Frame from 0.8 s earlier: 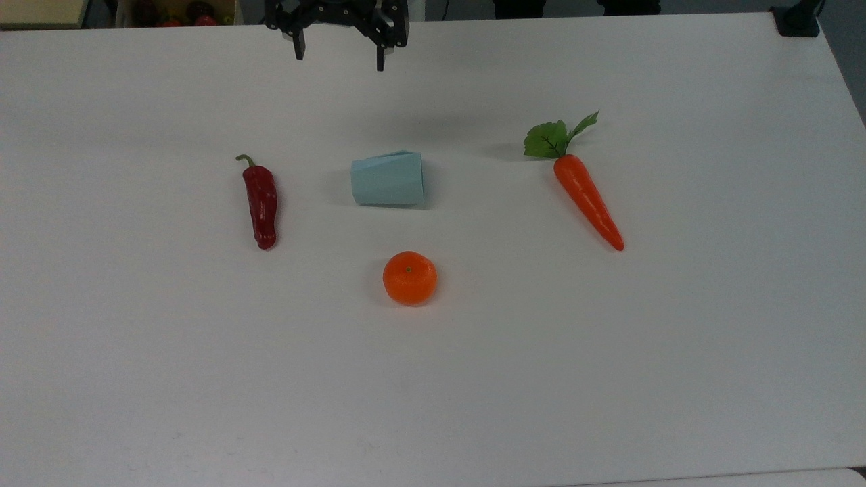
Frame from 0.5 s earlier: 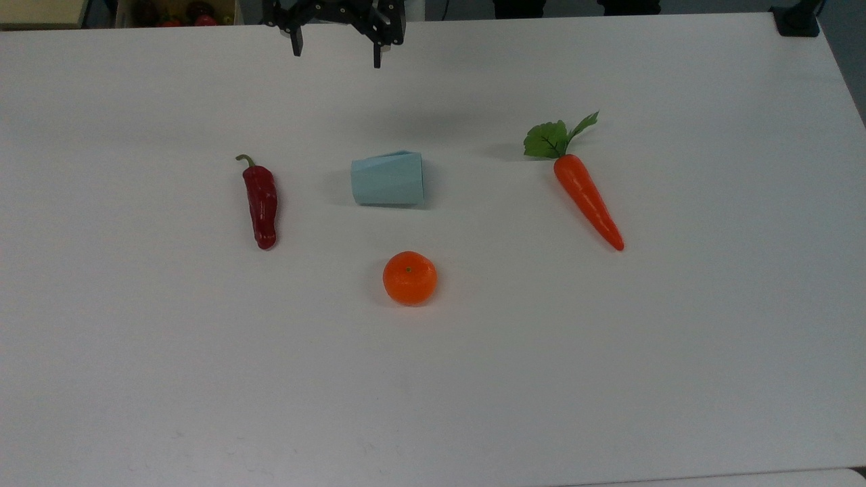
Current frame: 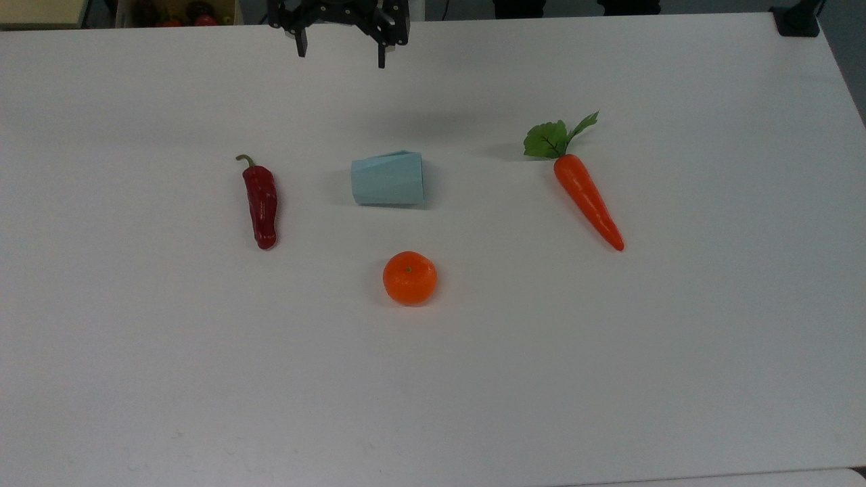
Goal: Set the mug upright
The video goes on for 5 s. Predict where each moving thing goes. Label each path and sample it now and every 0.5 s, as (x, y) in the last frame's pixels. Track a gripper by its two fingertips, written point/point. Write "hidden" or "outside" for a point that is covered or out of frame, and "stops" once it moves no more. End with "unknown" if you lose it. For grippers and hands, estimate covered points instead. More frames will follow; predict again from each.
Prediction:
light blue faceted mug: (388, 179) (388, 179) (388, 179) (388, 179) (385, 178) (377, 169) (372, 157) (404, 156) (448, 178) (442, 177) (441, 177)
gripper: (306, 54)/(382, 65) (340, 71)/(409, 80) (366, 100)/(425, 111) (379, 124)/(429, 140) (365, 149)/(398, 169) (358, 145)/(366, 151) (356, 144)/(361, 147) (378, 137)/(385, 139) (418, 166)/(425, 166) (406, 169)/(431, 167) (377, 158)/(438, 154)

